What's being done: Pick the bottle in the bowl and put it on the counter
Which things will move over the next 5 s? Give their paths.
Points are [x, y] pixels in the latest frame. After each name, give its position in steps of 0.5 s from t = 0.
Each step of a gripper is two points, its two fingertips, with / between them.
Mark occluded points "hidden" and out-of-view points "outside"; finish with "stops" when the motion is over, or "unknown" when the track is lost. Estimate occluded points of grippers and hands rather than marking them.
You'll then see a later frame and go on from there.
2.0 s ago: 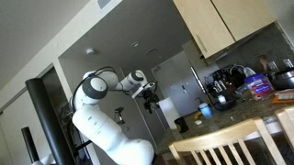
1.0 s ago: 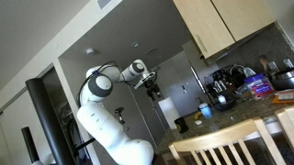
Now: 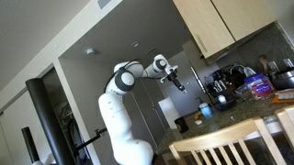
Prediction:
gripper: [183, 90]/[181, 89] [189, 85]/[188, 81] [205, 84]/[205, 78] [196, 86]/[195, 81] [203, 93]/[204, 88] [213, 92]/[215, 86] [206, 95]/[208, 90] [204, 96]/[206, 90] [212, 93]/[216, 85] [209, 97]/[214, 91] [208, 97]/[215, 91]

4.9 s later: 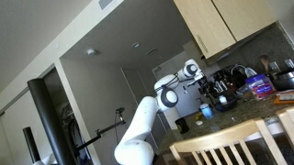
gripper: [208, 97]/[215, 92] [209, 96]/[215, 91] [214, 106]/[221, 102] [214, 98]/[221, 92] [214, 97]/[220, 91] [215, 101]/[222, 95] [219, 100]/[225, 93] [219, 99]/[226, 92] [219, 96]/[225, 88] [215, 99]/[221, 93] [215, 101]/[222, 95]

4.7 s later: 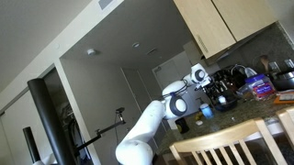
white bottle with orange label: [223, 102] [223, 102] [223, 103] [222, 103] [222, 102] [221, 96] [215, 81] [210, 66] [213, 80] [220, 96] [230, 100]
gripper: [215, 99]/[221, 93] [216, 105]/[223, 99] [217, 105]/[223, 99] [217, 105]/[223, 99] [219, 105]/[223, 101] [222, 98]/[226, 93] [222, 76]/[226, 70] [208, 67]/[214, 63] [210, 82]/[215, 80] [217, 98]/[224, 96] [226, 104]/[234, 102]

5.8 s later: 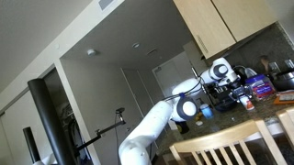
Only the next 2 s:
gripper: [243, 104]/[251, 101] [239, 104]/[252, 98] [235, 105]/[248, 99] stops

